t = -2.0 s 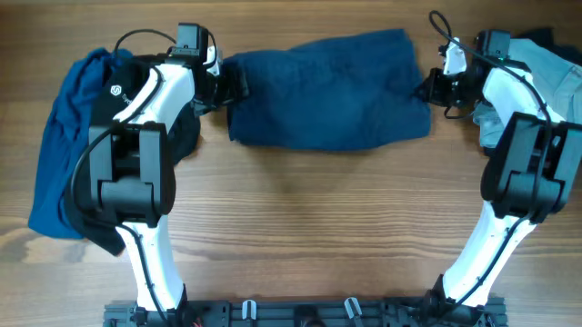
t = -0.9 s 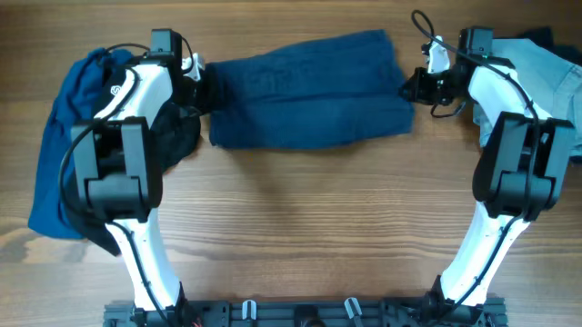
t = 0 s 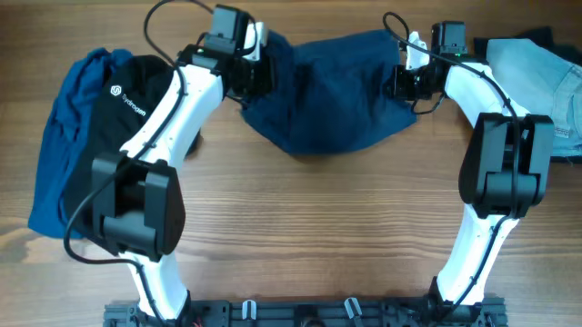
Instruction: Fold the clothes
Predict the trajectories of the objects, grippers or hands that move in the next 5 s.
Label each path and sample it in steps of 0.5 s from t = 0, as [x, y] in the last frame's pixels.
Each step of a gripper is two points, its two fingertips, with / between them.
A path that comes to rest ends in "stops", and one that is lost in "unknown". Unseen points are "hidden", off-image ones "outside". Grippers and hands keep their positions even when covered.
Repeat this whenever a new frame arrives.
navy blue shorts: [329, 94] [322, 89] [318, 88] [324, 84] [339, 82] [351, 82] stops
robot's left gripper: [275, 80]/[276, 79] [254, 66]/[255, 65] [245, 68]/[246, 68] [267, 59]/[268, 59] [304, 50]/[305, 50] [352, 54]/[353, 54] [361, 65]/[403, 71] [328, 17]/[377, 22] [289, 37]/[337, 42] [266, 43]/[313, 45] [265, 43]/[312, 45]
robot's right gripper: [384, 88]/[384, 88] [392, 89]/[392, 89] [389, 93]/[389, 93] [389, 92]/[389, 92] [389, 92]/[389, 92] [389, 92]/[389, 92] [388, 92]/[389, 93] [401, 70]/[418, 76] [394, 72]/[412, 79] [390, 69]/[405, 74] [390, 69]/[398, 73]

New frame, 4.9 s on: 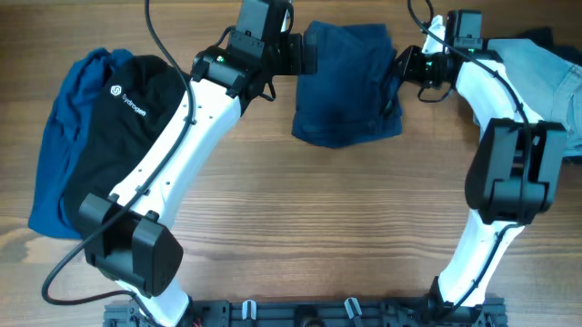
robot's left gripper: [265, 43]/[312, 45] [263, 43]/[310, 44] [261, 43]/[309, 45] [260, 48]/[307, 50] [260, 48]/[307, 50] [260, 49]/[307, 51] [259, 52]/[306, 54] stops
robot's right gripper: [392, 66]/[401, 70] [385, 67]/[385, 67] [381, 35]/[383, 35] [376, 45]/[407, 53] [390, 52]/[420, 58] [377, 62]/[404, 67] [381, 66]/[408, 70] [367, 64]/[397, 64] [369, 54]/[404, 50] [368, 68]/[405, 66] [370, 71]/[407, 71]

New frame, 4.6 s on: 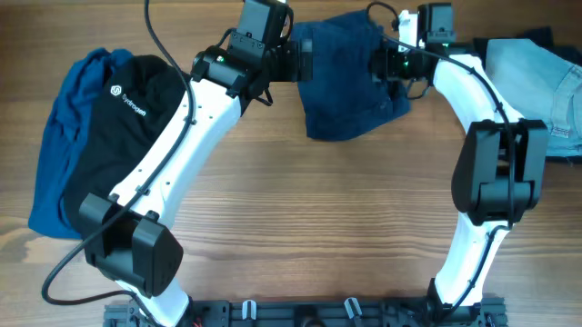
navy blue shorts: [350, 76] [346, 77] [342, 78] [337, 78] [369, 63] [405, 50] [459, 43] [486, 54] [527, 57] [560, 47] [560, 42]
robot's right gripper: [370, 65]/[407, 63] [370, 70]/[406, 71] [370, 70]/[402, 76] [363, 82]/[371, 87] [367, 76]/[367, 76] [415, 26]/[415, 27] [491, 9]/[492, 10] [513, 28]/[514, 28] [571, 33]/[571, 33] outside [580, 30]/[580, 31]

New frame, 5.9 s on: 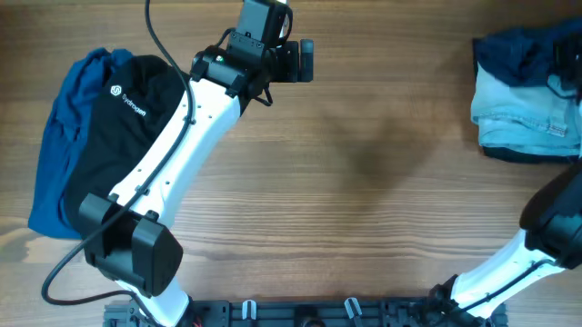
navy blue shorts: [537, 55] [537, 79] [535, 91] [535, 94] stops
robot's left gripper: [260, 54]/[307, 56] [260, 54]/[307, 56] [260, 54]/[307, 56] [260, 56]/[307, 58] [261, 53]/[308, 54] [261, 52]/[308, 54] [261, 52]/[308, 54] [262, 48]/[309, 50] [264, 39]/[312, 41] [226, 18]/[285, 21] [187, 43]/[253, 47]
robot's right gripper: [563, 47]/[563, 48] [573, 103]/[573, 104] [570, 96]/[580, 140] outside [563, 48]/outside [556, 56]/outside [557, 30]/outside [521, 78]/[560, 96] [563, 45]/outside outside outside

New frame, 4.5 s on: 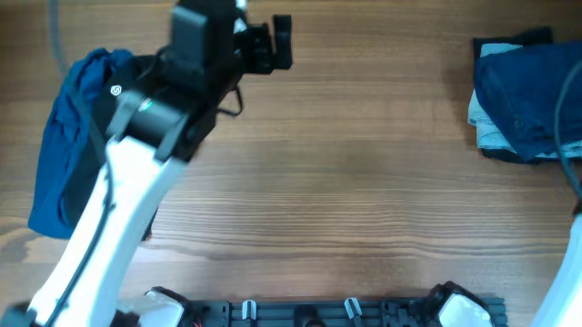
robot's left gripper: [226, 18]/[285, 21] [187, 43]/[253, 47] [192, 58]/[255, 64] [188, 84]/[250, 90] [131, 45]/[189, 38] [127, 141]/[172, 136] [138, 166]/[179, 158] [142, 182]/[181, 170] stops
robot's right gripper: outside outside outside [564, 112]/[511, 146] [533, 127]/[492, 151] [527, 125]/[488, 148] stops

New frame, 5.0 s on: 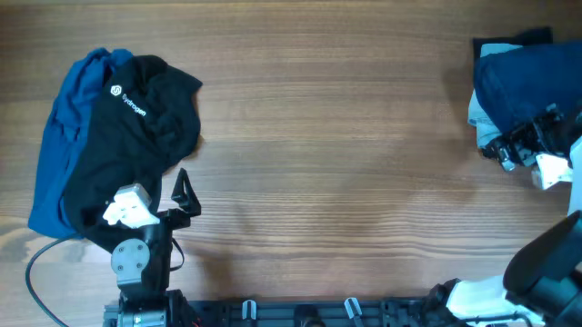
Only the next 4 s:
robot's right gripper: [527, 124]/[488, 147] [448, 106]/[422, 157] [455, 139]/[456, 180] [424, 154]/[464, 158] [406, 169]/[449, 166] stops

